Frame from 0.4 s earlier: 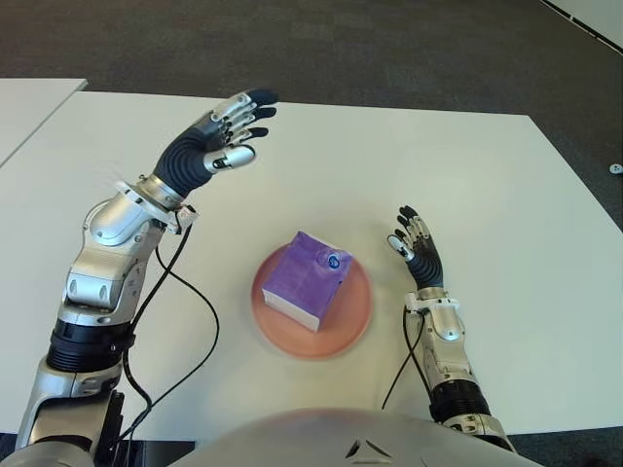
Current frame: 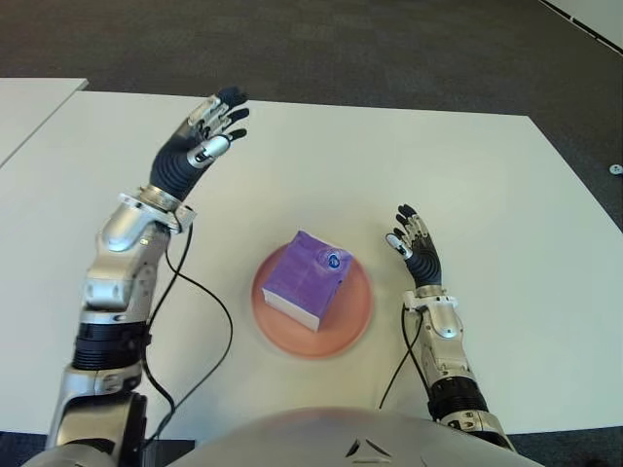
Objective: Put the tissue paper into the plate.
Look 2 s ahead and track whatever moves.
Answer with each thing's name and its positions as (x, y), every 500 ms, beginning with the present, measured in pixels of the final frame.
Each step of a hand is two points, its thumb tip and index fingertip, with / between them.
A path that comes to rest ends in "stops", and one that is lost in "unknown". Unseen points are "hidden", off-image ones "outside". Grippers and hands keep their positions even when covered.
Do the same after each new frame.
left robot hand: (229, 140)/(246, 95) (278, 207)/(267, 180) (278, 215)/(265, 190) (275, 221)/(261, 198) (263, 216)/(247, 194)

